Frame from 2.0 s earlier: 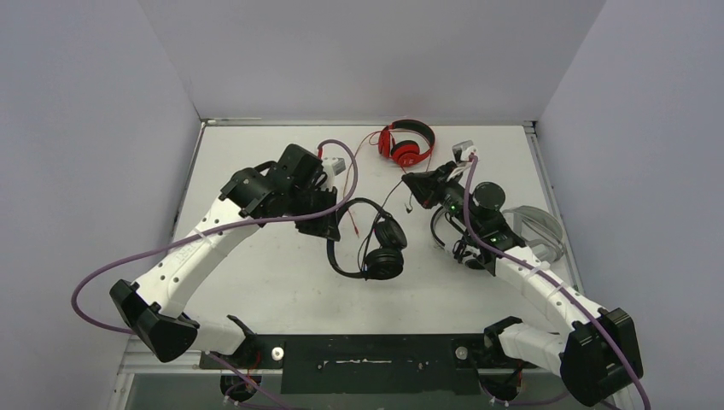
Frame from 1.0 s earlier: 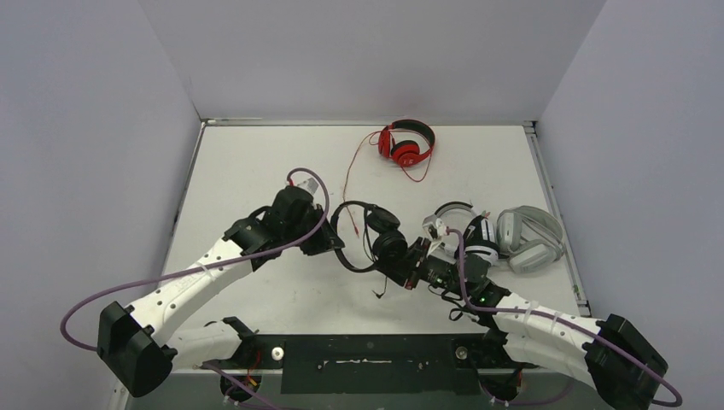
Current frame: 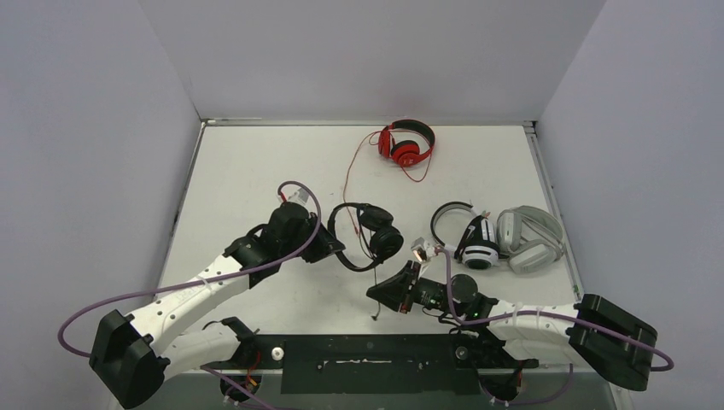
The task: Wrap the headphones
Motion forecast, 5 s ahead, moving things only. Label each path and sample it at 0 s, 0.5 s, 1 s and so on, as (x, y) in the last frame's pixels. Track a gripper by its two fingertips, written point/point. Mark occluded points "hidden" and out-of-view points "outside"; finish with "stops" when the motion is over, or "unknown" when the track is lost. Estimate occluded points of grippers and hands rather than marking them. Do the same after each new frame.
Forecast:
black headphones: (365, 237) (360, 237) (360, 240) (358, 247) (359, 254) (359, 243) (356, 241) (365, 230) (370, 220) (370, 219) (366, 213)
robot's left gripper: (342, 247)/(343, 246) (335, 246)/(336, 246) (331, 249)/(332, 248) (327, 258)/(329, 258) (326, 264)/(328, 264) (326, 249)/(328, 249) (322, 246)/(323, 245) (330, 234)/(331, 234) (336, 225)/(337, 225) (336, 224)/(337, 224) (331, 215)/(333, 215)
robot's right gripper: (366, 292)/(367, 290) (365, 283)/(365, 280) (352, 273)/(354, 269) (349, 266)/(353, 264) (352, 269)/(357, 265) (376, 248)/(387, 238) (415, 214)/(431, 211) (387, 238)/(405, 224) (371, 231)/(385, 216) (376, 213)/(378, 212) (394, 246)/(395, 244)

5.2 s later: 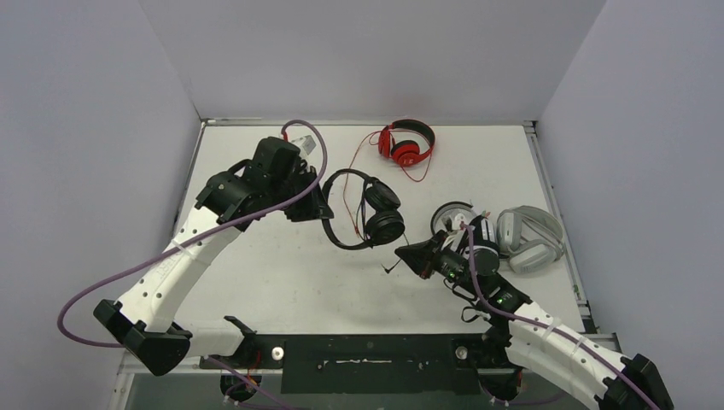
black headphones: (363, 210) (357, 227) (354, 234) (362, 236) (364, 239) (363, 246) (365, 251) (364, 249) (361, 244) (346, 237) (321, 226)
robot's left gripper: (330, 215)/(332, 214) (327, 234)/(329, 234) (330, 246)/(332, 246) (340, 248)/(342, 247) (340, 250)/(341, 249) (339, 257)/(341, 257) (339, 262)/(341, 262) (340, 259)/(342, 258) (336, 252)/(338, 252) (321, 244)/(322, 243) (290, 237)/(291, 237)
robot's right gripper: (395, 251)/(397, 249) (358, 294)/(359, 292) (353, 281)/(354, 280) (347, 258)/(349, 257) (351, 247)/(354, 247) (353, 251)/(358, 250) (350, 255)/(356, 254) (343, 260)/(348, 259) (336, 263)/(341, 262) (349, 241)/(360, 237) (387, 226)/(423, 220)

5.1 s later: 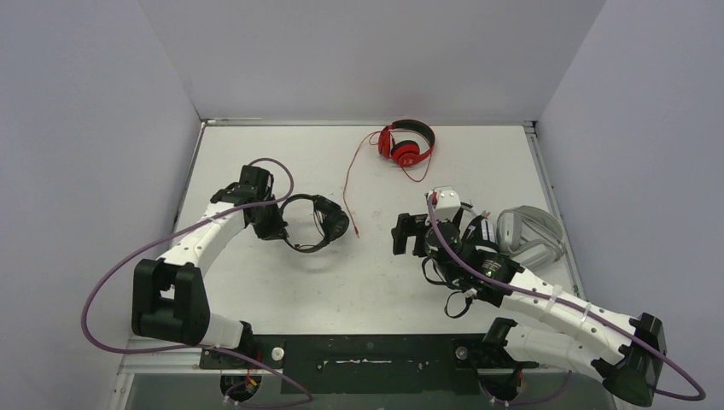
black headphones: (313, 223) (295, 226) (260, 229) (254, 224) (248, 220) (246, 217) (242, 214) stops
robot's left gripper: (285, 236)/(287, 236) (266, 238)/(268, 237) (240, 252)/(241, 251) (226, 242)/(230, 237) (230, 229)/(248, 214) (282, 237)/(283, 237) (271, 238)/(272, 237) (283, 234)/(288, 231) (285, 241)/(314, 239) (245, 224)/(279, 220) (226, 229)/(256, 221)
robot's right gripper: (393, 230)/(429, 225) (392, 234)/(429, 228) (391, 238)/(427, 231) (389, 238)/(424, 232) (382, 229)/(417, 223) (386, 223)/(421, 220) (399, 219)/(434, 218) (413, 216)/(448, 216) (413, 228)/(446, 224) (444, 214)/(479, 214) (474, 201)/(507, 208)

